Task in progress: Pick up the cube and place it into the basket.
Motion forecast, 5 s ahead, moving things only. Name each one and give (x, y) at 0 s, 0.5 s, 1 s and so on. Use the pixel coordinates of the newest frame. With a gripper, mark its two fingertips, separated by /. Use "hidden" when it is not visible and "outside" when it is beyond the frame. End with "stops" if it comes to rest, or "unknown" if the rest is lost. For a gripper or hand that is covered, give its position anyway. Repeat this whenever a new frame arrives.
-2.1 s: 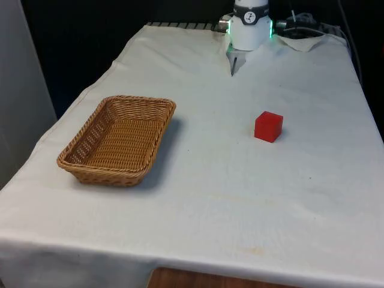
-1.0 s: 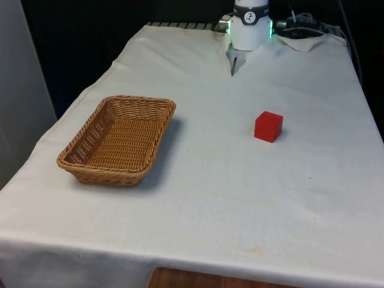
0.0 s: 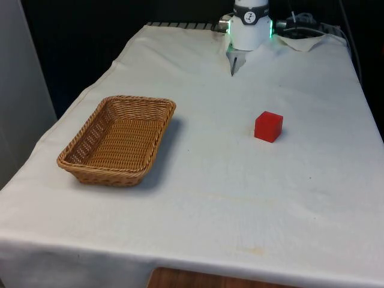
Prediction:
black two-finger gripper: outside outside outside (258, 8)/(306, 15) (261, 16)/(309, 23) (264, 23)/(312, 30) (264, 34)/(311, 42) (263, 42)/(308, 51) (264, 49)/(307, 60) (265, 58)/(307, 69) (267, 66)/(307, 79)

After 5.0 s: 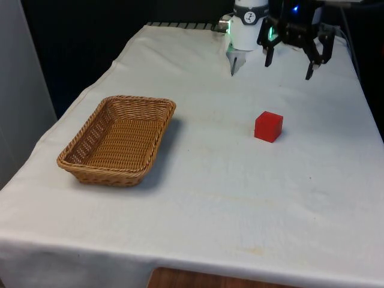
black two-finger gripper: (267, 66)/(307, 79) (267, 75)/(306, 89) (265, 84)/(304, 98) (260, 94)/(299, 108) (253, 100)/(290, 115) (251, 105)/(287, 119) (250, 114)/(286, 128) (250, 119)/(285, 133) (250, 124)/(284, 137) (251, 126)/(283, 138) (254, 127)/(279, 139)

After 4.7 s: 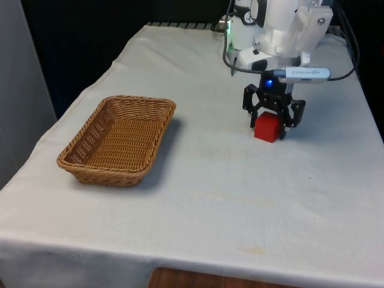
red cube: (268, 127) (267, 127) (268, 112) (269, 97) (270, 82) (271, 69) (268, 67) (258, 69) (248, 71) (235, 75) (218, 77)
black two-finger gripper: (252, 127)/(281, 139) (256, 128)/(277, 139) (256, 112)/(278, 124) (257, 97)/(280, 109) (259, 83)/(281, 95) (259, 70)/(282, 82) (256, 68)/(279, 80) (248, 69)/(270, 82) (237, 72)/(260, 84) (225, 75)/(247, 88) (208, 78)/(230, 91)

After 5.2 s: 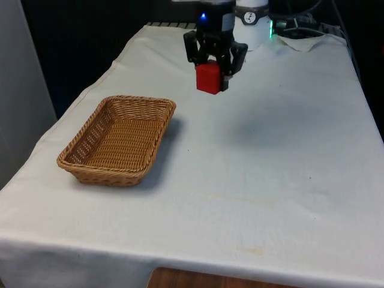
red cube: (210, 77) (190, 80) (168, 82) (148, 83) (133, 85) (124, 91) (118, 97) (116, 101) (117, 105) (120, 111) (123, 118)
black two-finger gripper: (201, 78)/(223, 91) (182, 80)/(202, 93) (161, 82)/(181, 95) (141, 83)/(161, 96) (127, 86)/(146, 99) (118, 92)/(136, 104) (112, 98)/(130, 111) (111, 102)/(127, 114) (112, 106)/(129, 119) (115, 112)/(132, 124) (118, 118)/(134, 130)

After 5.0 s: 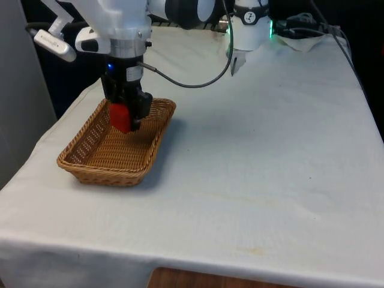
red cube: (123, 118) (129, 126) (131, 132) (137, 134) stops
black two-finger gripper: (118, 118)/(134, 130) (123, 127)/(140, 139) (125, 132)/(143, 144) (121, 126)/(148, 144) (120, 123)/(147, 140) (116, 109)/(143, 125) (112, 95)/(140, 111) (109, 84)/(139, 98) (106, 72)/(137, 86) (116, 73)/(150, 85) (126, 73)/(163, 84)

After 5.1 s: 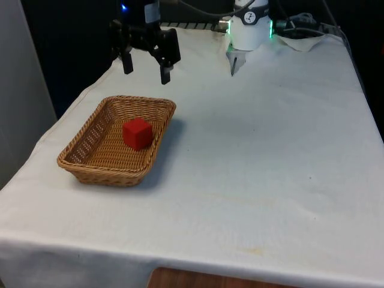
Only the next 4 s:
black two-finger gripper: (128, 73)/(166, 83) (140, 77)/(179, 86) (152, 82)/(194, 88) (165, 86)/(210, 90) (178, 89)/(225, 91) (190, 92)/(238, 92) (202, 92)/(250, 90) (214, 87)/(263, 84) (222, 85)/(270, 80)

